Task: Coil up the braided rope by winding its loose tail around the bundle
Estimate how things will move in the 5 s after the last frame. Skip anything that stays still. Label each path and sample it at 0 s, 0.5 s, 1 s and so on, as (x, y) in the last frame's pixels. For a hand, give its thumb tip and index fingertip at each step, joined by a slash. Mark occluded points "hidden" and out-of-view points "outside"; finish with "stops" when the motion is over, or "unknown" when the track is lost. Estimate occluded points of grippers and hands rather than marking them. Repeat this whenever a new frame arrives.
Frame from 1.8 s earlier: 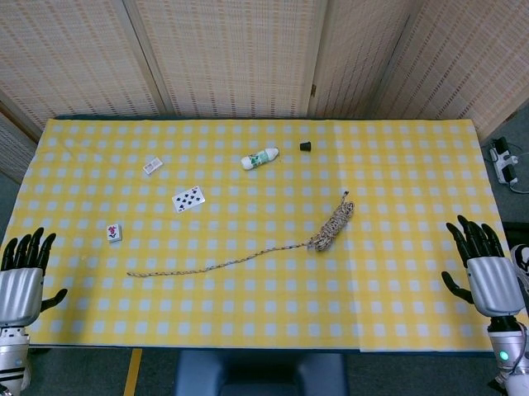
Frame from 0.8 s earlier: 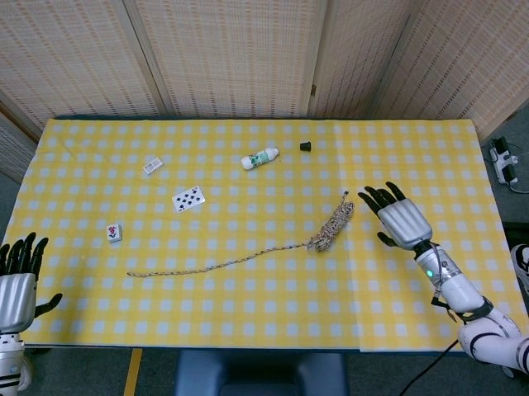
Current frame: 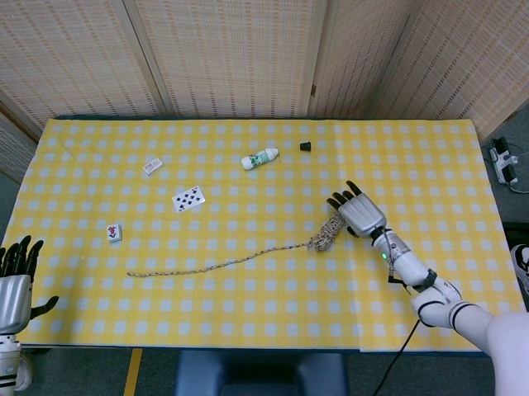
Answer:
braided rope bundle: (319, 239) (319, 239) (318, 239) (312, 239) (310, 238) (310, 235) (311, 236) (312, 237) (312, 238) (311, 238) (296, 250)
left robot hand: (57, 297)/(42, 241) (57, 297)/(42, 241) (64, 292)/(51, 238) (92, 274)/(90, 228) (132, 265)/(137, 243) (148, 275)/(150, 258) (152, 278)/(154, 266) (154, 278)/(155, 269) (155, 277)/(155, 271) (156, 271)/(156, 267) (170, 252)/(171, 248)
right robot hand: (348, 229)/(327, 200) (343, 229)/(329, 208) (344, 230)/(334, 213) (341, 233)/(332, 218) (338, 232)/(330, 217) (341, 229)/(334, 213) (342, 231)/(334, 215) (343, 232)/(336, 217) (344, 233)/(336, 218) (341, 235)/(333, 218) (322, 249)/(313, 232)

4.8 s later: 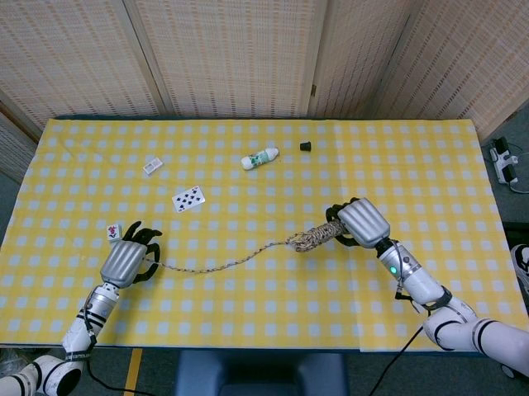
braided rope bundle: (308, 239) (277, 267) (253, 271) (247, 243) (265, 209) (284, 199) (282, 222) (265, 256) (249, 271) (241, 271) (243, 240)
left robot hand: (157, 264)/(157, 260) (190, 235)/(191, 230) (224, 230)/(225, 226) (230, 247)/(232, 242) (201, 254)/(202, 249) (171, 246)/(171, 241) (166, 228)/(166, 223) (192, 219)/(194, 215) (230, 229)/(232, 225) (249, 242)/(252, 237) (236, 246)/(239, 241)
right robot hand: (336, 237)/(329, 219) (299, 268)/(290, 251) (267, 277)/(261, 260) (253, 255)/(254, 235) (268, 226)/(273, 204) (287, 216)/(292, 194) (291, 237)/(290, 214) (277, 269)/(270, 244) (260, 283)/(254, 260) (242, 280)/(241, 261) (241, 255)/(243, 237)

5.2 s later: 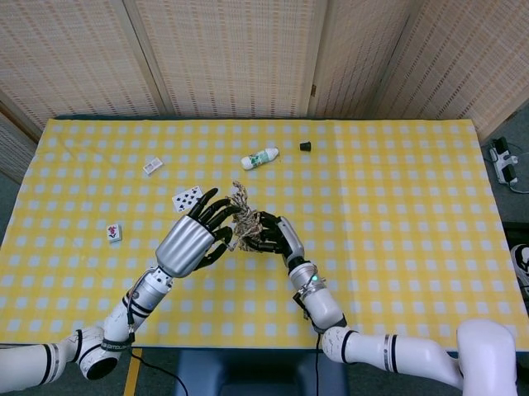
braided rope bundle: (246, 221) (267, 205) (270, 209) (257, 229) (244, 255) (236, 262) (226, 254) (223, 233) (230, 216) (239, 205) (260, 189)
left robot hand: (225, 246)/(227, 241) (190, 240)/(191, 235) (179, 233)/(180, 228) (191, 233)/(192, 228) (205, 231)/(207, 226) (215, 228)/(219, 223) (226, 237)/(231, 231) (230, 246)/(235, 240) (227, 244)/(232, 236) (220, 242)/(227, 231) (201, 243)/(208, 228)
right robot hand: (246, 240)/(248, 222) (267, 223)/(271, 205) (275, 225)/(277, 204) (269, 243)/(268, 219) (260, 264)/(254, 242) (250, 270)/(245, 249) (236, 265)/(234, 244) (231, 253)/(231, 231) (235, 237)/(237, 218) (244, 223)/(249, 205) (266, 205)/(273, 186)

